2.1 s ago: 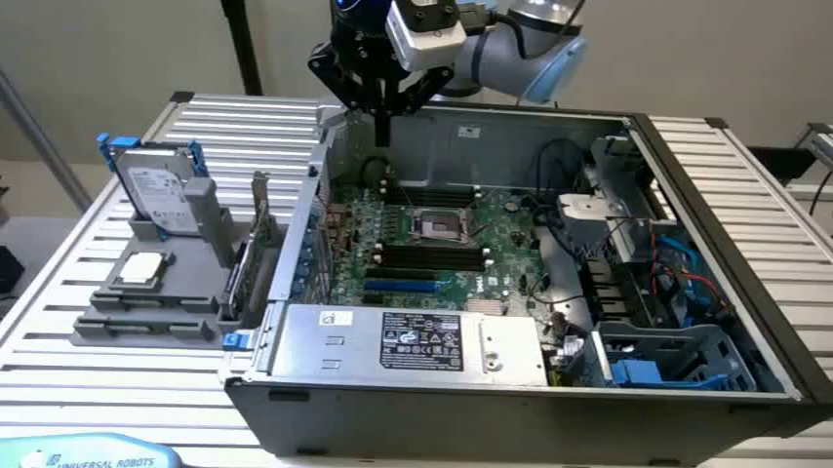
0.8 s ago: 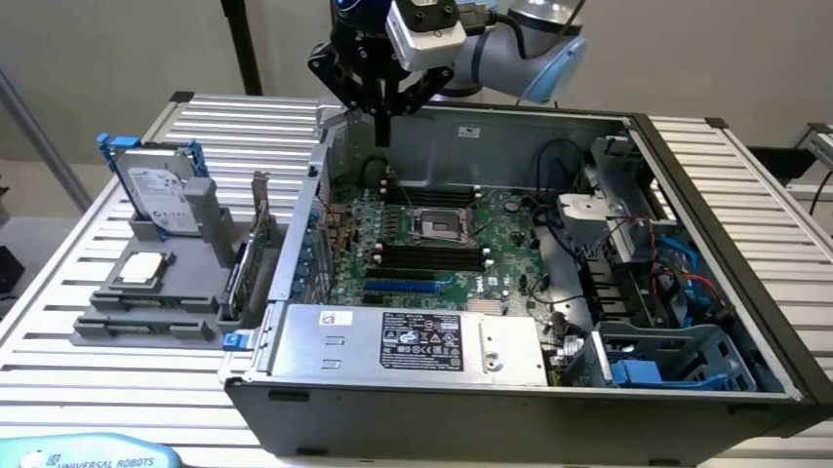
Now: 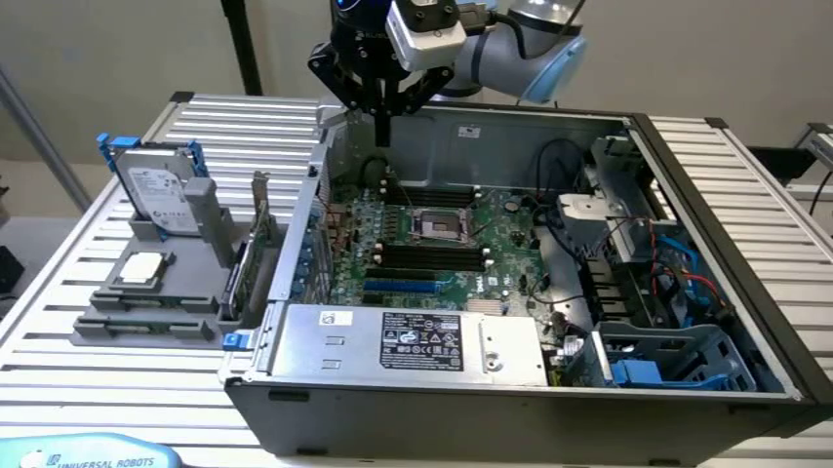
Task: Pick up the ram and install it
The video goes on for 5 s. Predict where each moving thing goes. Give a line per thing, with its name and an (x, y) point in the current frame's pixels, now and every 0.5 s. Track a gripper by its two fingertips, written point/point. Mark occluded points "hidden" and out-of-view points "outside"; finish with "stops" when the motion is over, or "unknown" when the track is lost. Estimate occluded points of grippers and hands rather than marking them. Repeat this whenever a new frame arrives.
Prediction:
gripper: (385, 140)/(384, 140) (385, 140)/(384, 140) (382, 141)/(381, 141) (368, 144)/(368, 144) (351, 147)/(350, 147) (331, 150)/(330, 150) (309, 152)/(309, 152) (287, 155)/(286, 155) (262, 158)/(262, 157) (237, 160)/(237, 160) (212, 163)/(211, 163)

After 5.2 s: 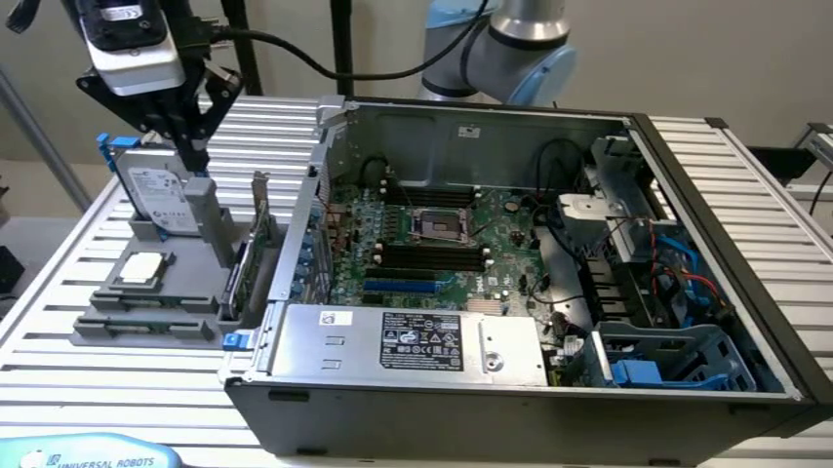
gripper: (201, 164)/(201, 164) (175, 166)/(175, 166) (149, 169)/(148, 169) (122, 172)/(122, 172) (103, 175)/(102, 175) (88, 180)/(87, 180) stops

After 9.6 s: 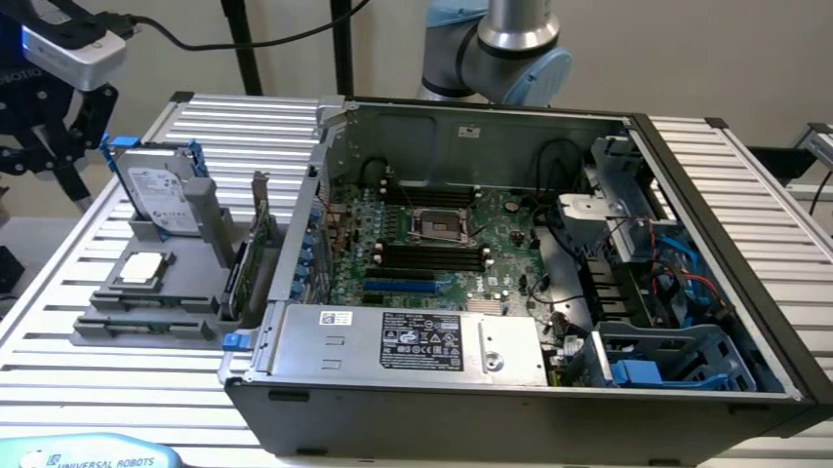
gripper: (79, 191)/(79, 191) (79, 191)/(79, 192) (80, 192)/(79, 192) (81, 193)/(80, 193) (81, 193)/(81, 193) (82, 194)/(82, 194) (83, 194)/(83, 195) (84, 195)/(84, 195) (85, 195)/(84, 196) (82, 200)/(82, 200) (78, 212)/(77, 212)

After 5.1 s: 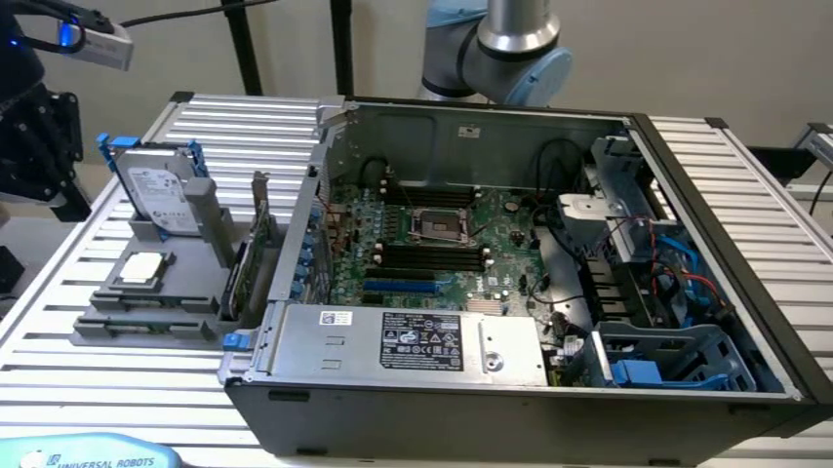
gripper: (77, 214)/(77, 214) (80, 221)/(80, 222) (85, 225)/(81, 230) (92, 225)/(80, 241) (95, 230)/(83, 246) (98, 236)/(85, 252) (99, 241)/(86, 257) (100, 246)/(88, 262) (101, 252)/(89, 268) (105, 256)/(93, 273) (112, 261)/(101, 277)

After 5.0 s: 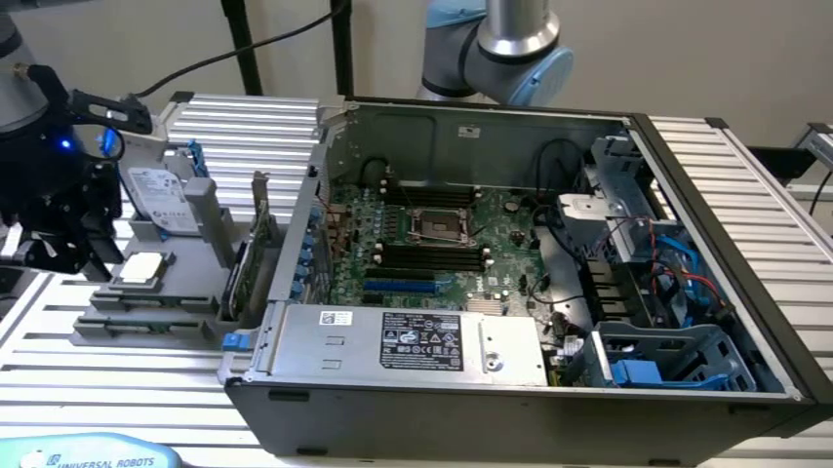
gripper: (112, 261)/(101, 277) (117, 267)/(106, 283) (121, 273)/(111, 290) (125, 279)/(115, 295) (128, 284)/(118, 301) (131, 290)/(122, 306) (135, 295)/(125, 311) (138, 300)/(128, 316) (141, 304)/(132, 320) (144, 309)/(135, 325) (147, 313)/(138, 329)

